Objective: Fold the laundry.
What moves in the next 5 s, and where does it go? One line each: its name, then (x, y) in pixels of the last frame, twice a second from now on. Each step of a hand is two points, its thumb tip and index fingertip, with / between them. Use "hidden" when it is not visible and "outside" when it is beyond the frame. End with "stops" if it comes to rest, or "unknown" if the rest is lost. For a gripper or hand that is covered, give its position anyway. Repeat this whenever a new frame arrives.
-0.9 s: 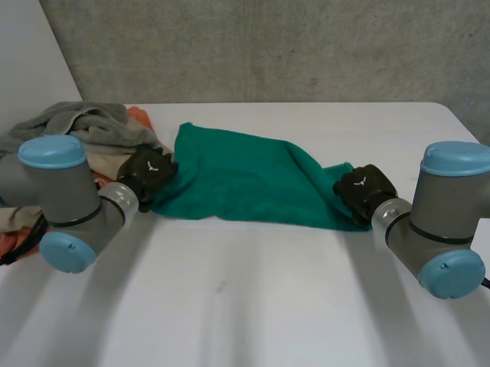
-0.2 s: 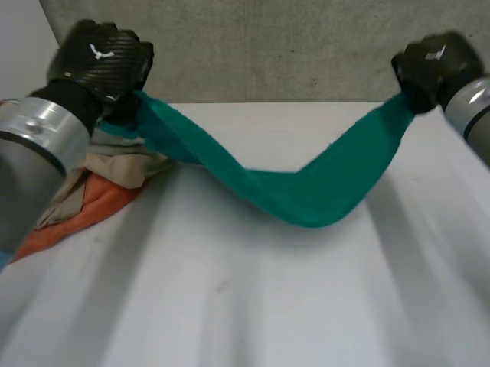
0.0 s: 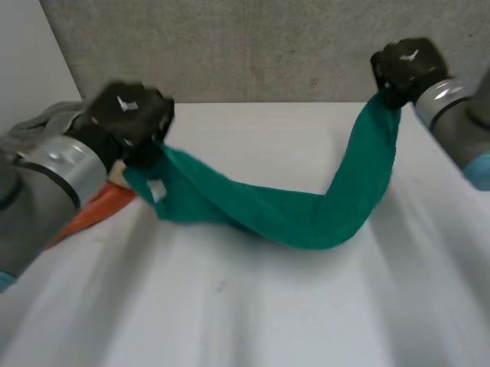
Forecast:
green towel: (279, 193) (264, 216) (256, 204) (250, 202) (245, 200) (244, 197) (243, 192) (241, 190) (266, 156) (257, 66) (262, 115)
left robot hand: (151, 158)/(160, 143) (168, 214)/(178, 203) (152, 179)/(161, 167) (142, 177)/(150, 164) (137, 172)/(143, 160) (140, 161)/(146, 149) (131, 154)/(137, 143) (128, 157)/(136, 146) (128, 115)/(138, 107) (105, 47)/(115, 37) (117, 99)/(125, 89)
right robot hand: (390, 101)/(381, 89) (332, 125)/(322, 62) (381, 230)/(357, 195) (378, 200)/(358, 177) (374, 202)/(353, 175) (347, 237)/(331, 197) (331, 222)/(320, 196) (349, 189)/(336, 173) (388, 132)/(373, 119) (393, 67)/(380, 48) (388, 130)/(370, 107)

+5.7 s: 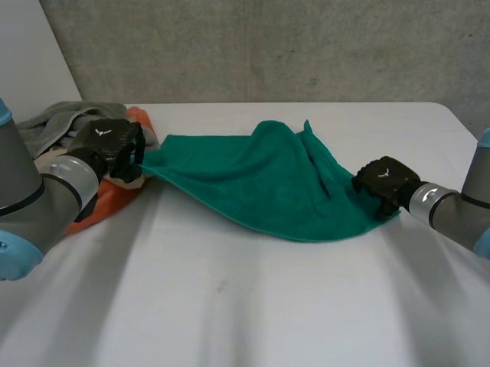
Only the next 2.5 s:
green towel: (269, 183) (270, 183) (266, 180) (267, 189) (283, 224) (264, 77)
left robot hand: (133, 174)/(139, 161) (136, 175)/(142, 163) (135, 175)/(140, 163) (131, 189)/(138, 178) (126, 224)/(137, 215) (103, 45)/(112, 36)
right robot hand: (381, 216)/(357, 190) (385, 219)/(361, 192) (381, 209)/(362, 187) (398, 199)/(386, 188) (455, 229)/(439, 219) (464, 80)/(455, 63)

